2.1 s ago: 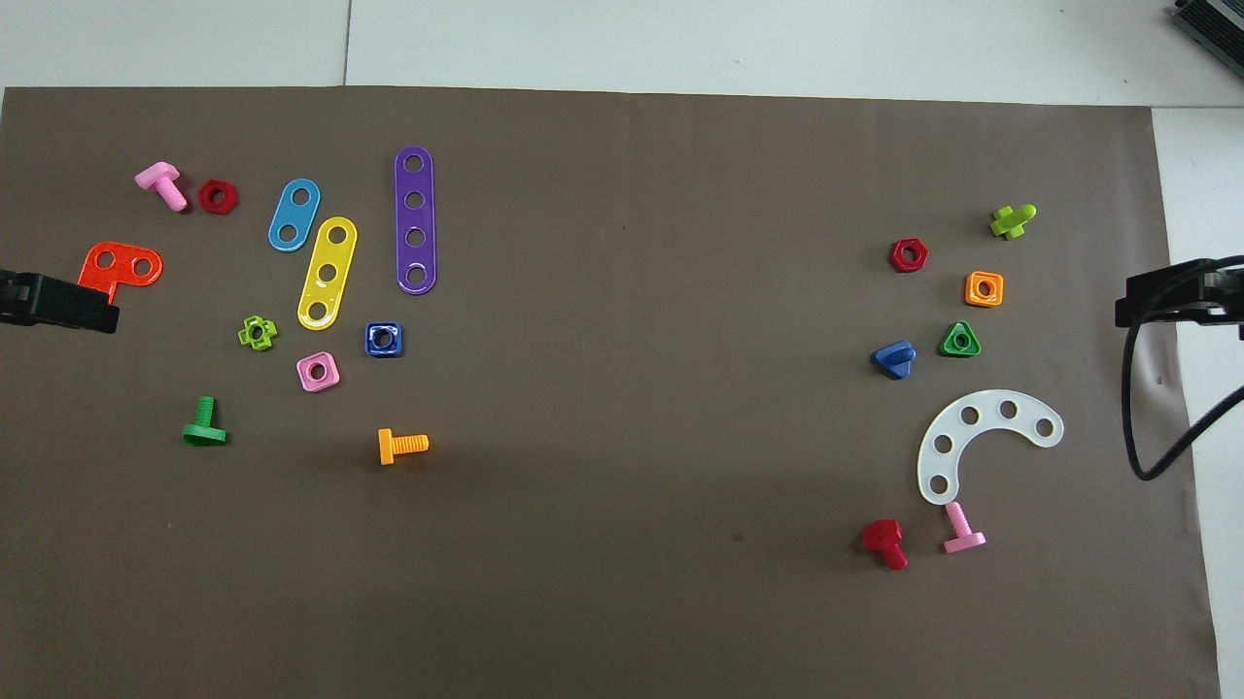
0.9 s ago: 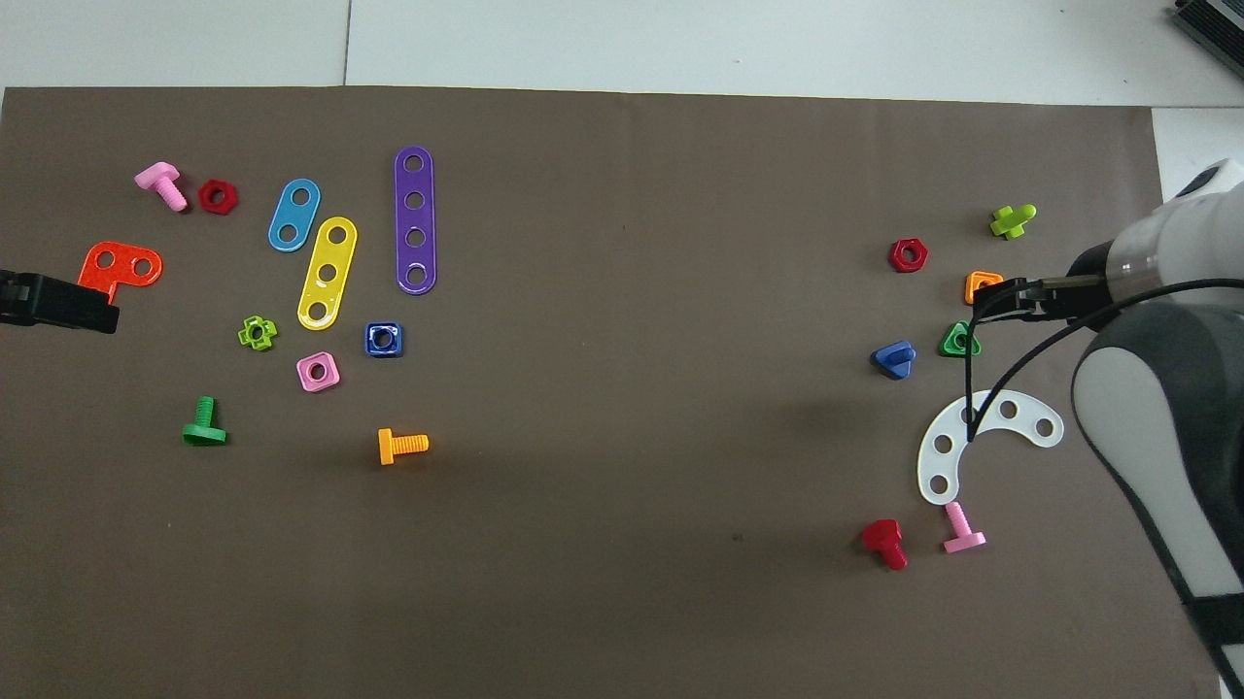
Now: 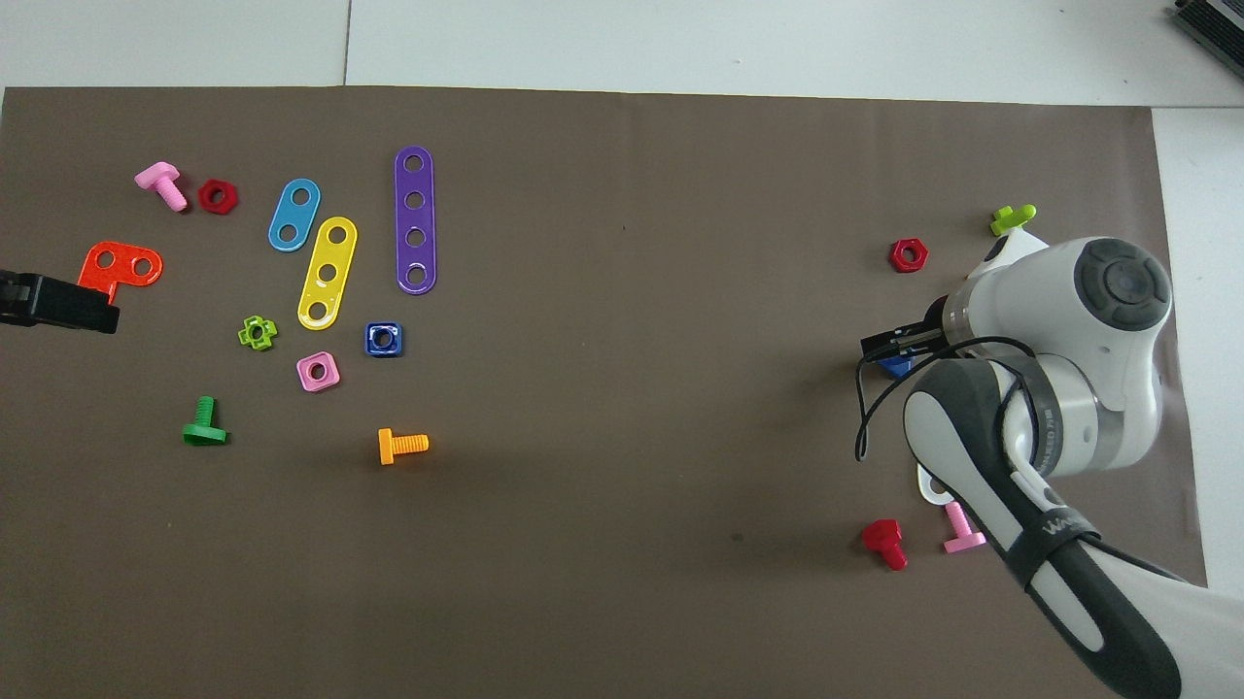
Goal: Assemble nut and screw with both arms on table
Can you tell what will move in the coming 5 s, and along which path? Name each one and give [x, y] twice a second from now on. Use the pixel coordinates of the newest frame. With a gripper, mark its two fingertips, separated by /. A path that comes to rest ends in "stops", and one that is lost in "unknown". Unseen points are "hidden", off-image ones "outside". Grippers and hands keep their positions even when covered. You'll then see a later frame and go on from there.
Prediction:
blue triangular-head screw: [894, 359] [894, 359] [894, 358] [894, 357] [894, 357] [907, 328] [842, 320] hidden hidden hidden [610, 367]
robot's left gripper: [103, 324]/outside [103, 324]/outside [103, 324]/outside [103, 324]/outside [103, 324]/outside [103, 324]/outside [103, 324]/outside [103, 324]/outside [103, 324]/outside [102, 323]/outside [139, 317]/[33, 310]
robot's right gripper: [936, 344]/[872, 363] [924, 347]/[873, 364] [918, 351]/[884, 363] [904, 356]/[892, 360] [905, 355]/[892, 359] [923, 319]/[908, 323] [755, 313]/[738, 313] [622, 350]/[607, 348] [616, 357]/[602, 356] [630, 364]/[595, 361] [683, 325]/[610, 312]

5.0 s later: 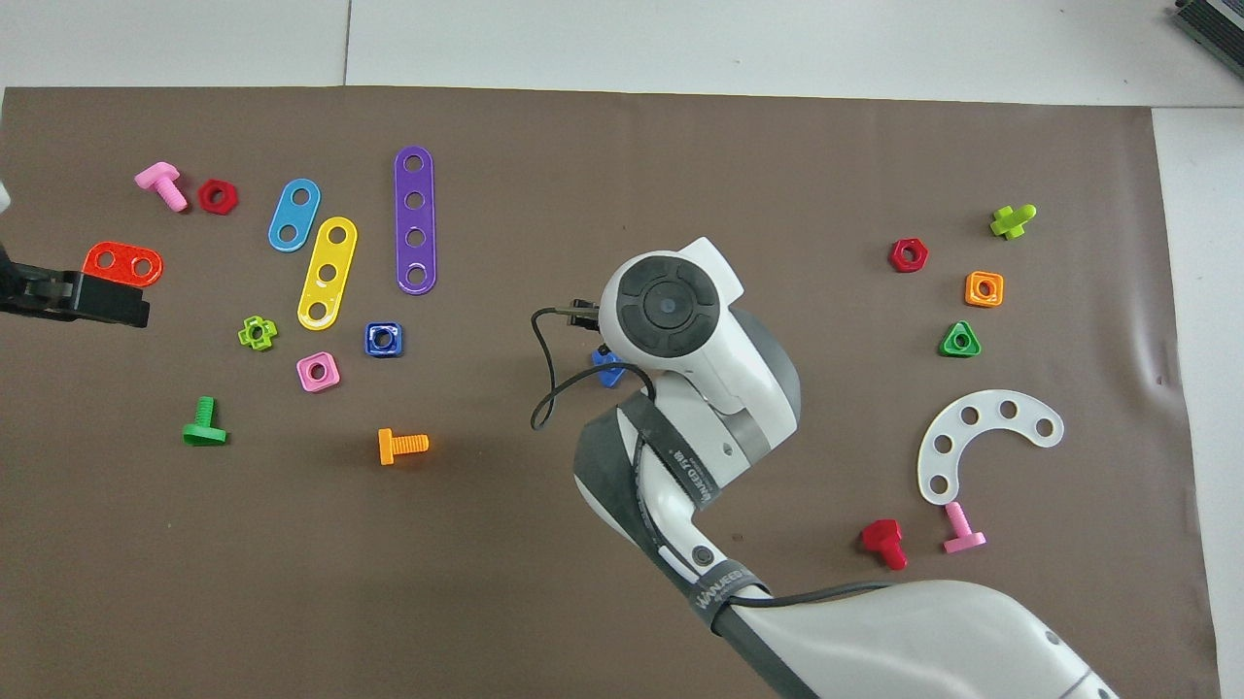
blue square nut: [385, 340] [385, 340] [385, 340] [385, 340] [385, 340] [382, 337] [399, 325] [502, 325] hidden hidden hidden
robot's left gripper: [131, 318]/[24, 310] [248, 315]/[159, 313] [347, 313]/[275, 313] [399, 322]/[337, 322] [406, 333]/[348, 334] [394, 332]/[361, 333] [427, 311]/[393, 313] [522, 310]/[486, 313] [595, 328]/[560, 329] [619, 347]/[584, 346] [624, 358]/[589, 357]
robot's right gripper: [672, 332]/[601, 321] [842, 261]/[761, 236] [1053, 254]/[959, 234] [1170, 306]/[1061, 290] [1174, 335]/[1066, 327] stops

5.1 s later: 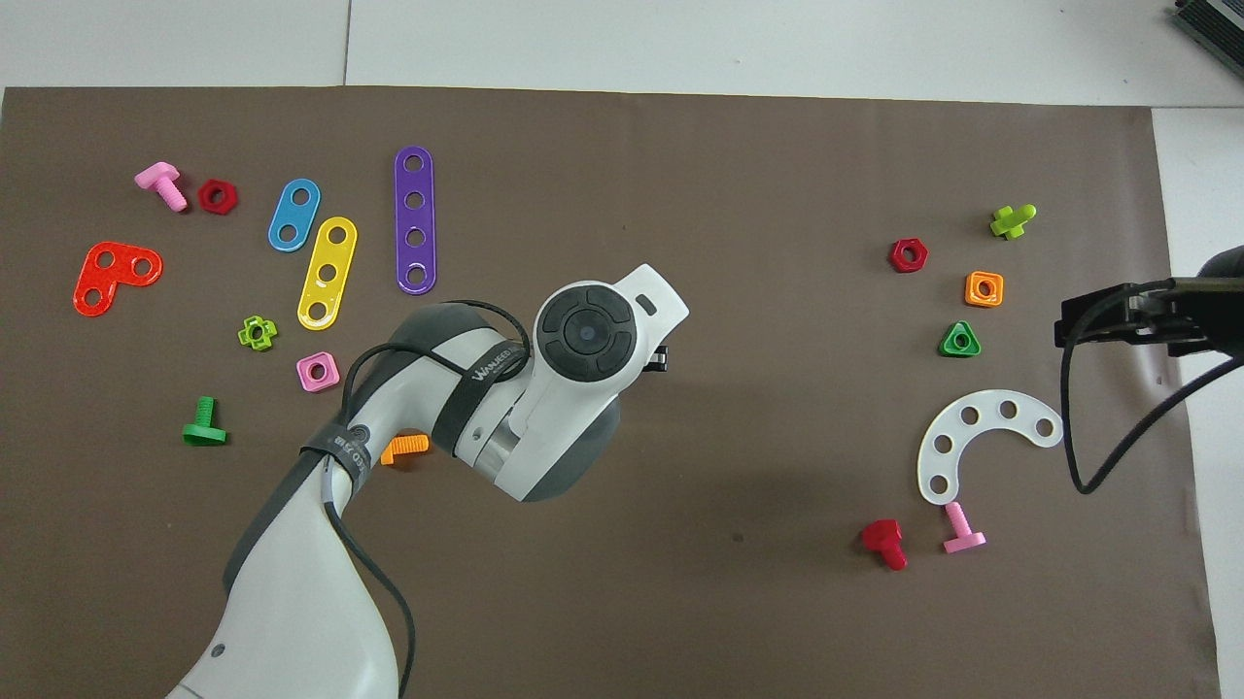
robot's left gripper: [624, 358]/[590, 356] [626, 356]/[591, 354] [626, 355]/[592, 353] [643, 354]/[573, 351] [566, 328]/[491, 328] [372, 319]/[289, 313] [191, 276]/[87, 272] [57, 283]/outside [91, 338]/outside [80, 323]/outside [80, 328]/outside

